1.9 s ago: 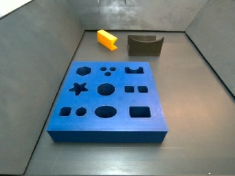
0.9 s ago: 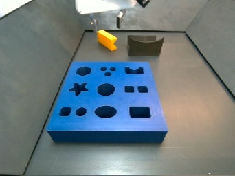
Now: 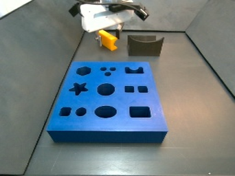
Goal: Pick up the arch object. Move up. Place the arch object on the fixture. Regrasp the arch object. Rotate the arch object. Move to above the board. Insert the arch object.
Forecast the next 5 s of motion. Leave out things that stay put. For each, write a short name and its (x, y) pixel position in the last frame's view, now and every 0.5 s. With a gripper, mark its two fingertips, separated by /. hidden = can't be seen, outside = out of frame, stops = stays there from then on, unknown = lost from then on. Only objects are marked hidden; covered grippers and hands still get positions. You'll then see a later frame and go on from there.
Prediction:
yellow arch block: (107, 40) (107, 40) (107, 39) (107, 38) (106, 35) (106, 26) (105, 16) (105, 7) (107, 0) (117, 0) (123, 0)
gripper: (118, 40)/(102, 46) (117, 46)/(102, 52) (113, 48)/(106, 51) (115, 47)/(109, 50) (115, 43)/(108, 46) (115, 33)/(108, 36) (116, 24)/(109, 27) (116, 13)/(108, 15) (116, 1)/(108, 4) outside/(113, 1) outside

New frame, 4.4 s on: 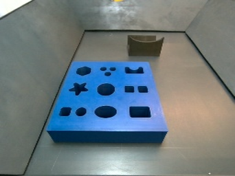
yellow arch block: (116, 0) (122, 0) (127, 0) (133, 0) (139, 0) (142, 0) (143, 6) (142, 18) (143, 29) (144, 34) (145, 36)
gripper: outside/(112, 1) outside (135, 0)/outside (141, 4)/(129, 4) (147, 4)/(135, 5) (151, 4)/(139, 5) (154, 7)/(143, 7) (150, 22)/(140, 22) (150, 36)/(140, 35) (158, 36)/(136, 36) (162, 23)/(138, 23)

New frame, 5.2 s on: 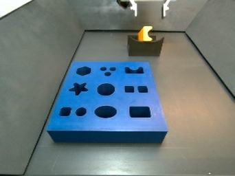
gripper: (163, 18)/(139, 18) (167, 3)/(141, 3) (170, 1)/outside (168, 2)/outside (167, 1)/outside outside outside outside (159, 11)/(135, 10) (157, 24)/(134, 24) (155, 34)/(134, 34)

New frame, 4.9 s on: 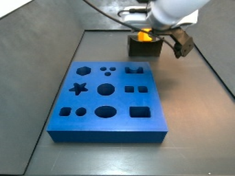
yellow arch block: (145, 36) (145, 36) (140, 29) (132, 15) (122, 2) (109, 0) hidden hidden (96, 0) (96, 1) (97, 9)
gripper: (156, 32)/(134, 32) (155, 39)/(134, 39) (145, 32)/(136, 32) (136, 17)/(126, 17) (125, 2)/(114, 2) outside outside outside outside outside outside

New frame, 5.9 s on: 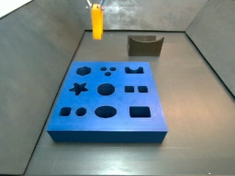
yellow arch block: (97, 22) (98, 32) (99, 37) stops
gripper: (102, 19)/(91, 19) (103, 30)/(93, 29) (110, 34)/(87, 33) (109, 22)/(86, 21) (109, 19)/(85, 17) (107, 21)/(88, 16) (104, 22)/(91, 15) (101, 23)/(94, 14) (97, 23)/(97, 14) (96, 28)/(98, 19) (97, 39)/(98, 29)

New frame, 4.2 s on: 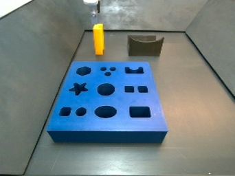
yellow arch block: (99, 39) (99, 39) (99, 36) (99, 31) (99, 26) (98, 12) (97, 0) hidden hidden hidden hidden
gripper: (96, 24)/(98, 14) (97, 33)/(98, 22) (97, 43)/(98, 32) (98, 39)/(99, 34) (98, 28)/(99, 23) (97, 13)/(97, 9) outside outside outside outside outside

